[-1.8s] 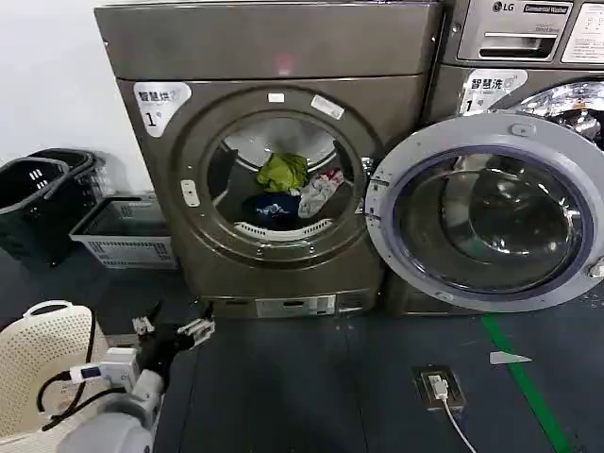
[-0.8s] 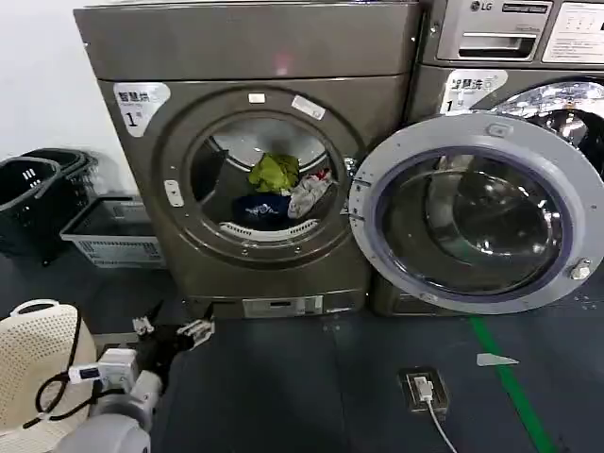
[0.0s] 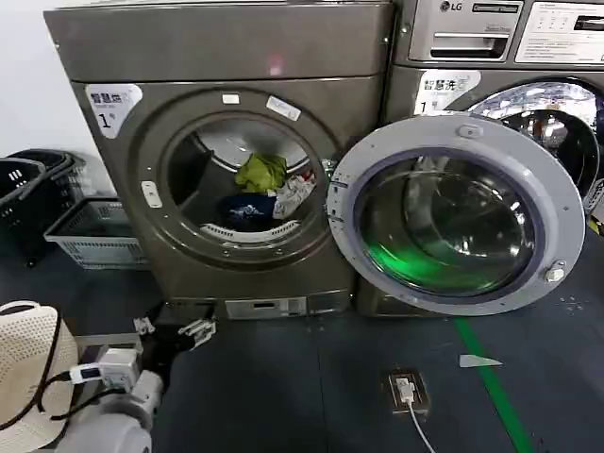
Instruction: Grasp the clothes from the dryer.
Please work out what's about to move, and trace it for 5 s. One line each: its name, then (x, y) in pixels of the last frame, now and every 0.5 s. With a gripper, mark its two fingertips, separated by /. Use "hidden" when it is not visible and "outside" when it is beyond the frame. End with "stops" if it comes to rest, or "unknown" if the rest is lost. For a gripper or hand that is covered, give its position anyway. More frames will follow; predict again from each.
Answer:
navy blue garment: (247, 210) (243, 210) (240, 210) (238, 215) (237, 220) (235, 227) (232, 235) (231, 244) (227, 256) (225, 265) (224, 277)

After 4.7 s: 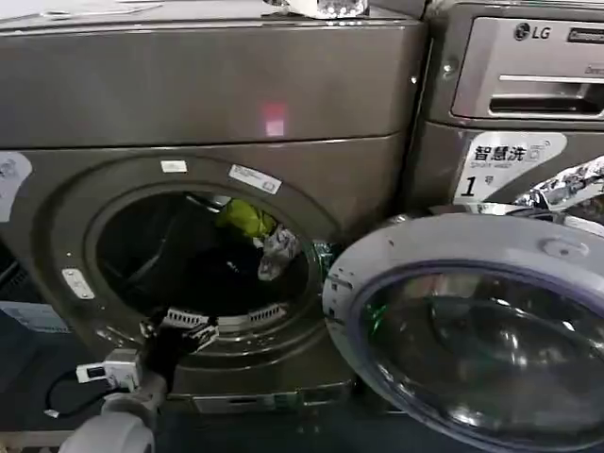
navy blue garment: (224, 269) (224, 283) (220, 294) (218, 305) stops
black two-finger gripper: (169, 304)/(217, 307) (168, 305)/(217, 307) (169, 304)/(217, 306) (170, 302)/(217, 303) (173, 289)/(218, 290) (179, 271)/(221, 273) (185, 253)/(224, 257) (180, 265)/(221, 268) (176, 276)/(218, 280) (173, 285)/(215, 288) (177, 293)/(219, 297)

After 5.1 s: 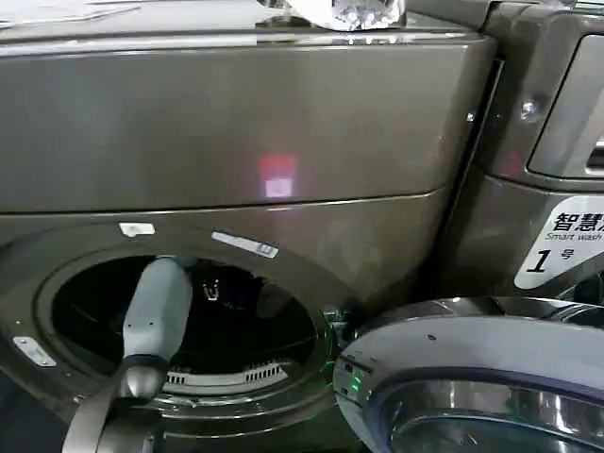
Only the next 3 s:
navy blue garment: (219, 305) (220, 305) (227, 305) (227, 303) (225, 293) (222, 290) (219, 286)
black two-finger gripper: (178, 294)/(220, 298) (192, 301)/(227, 307) (204, 301)/(226, 306) (216, 284)/(224, 286) (212, 264)/(219, 266) (208, 258)/(215, 260) (204, 252)/(210, 254)

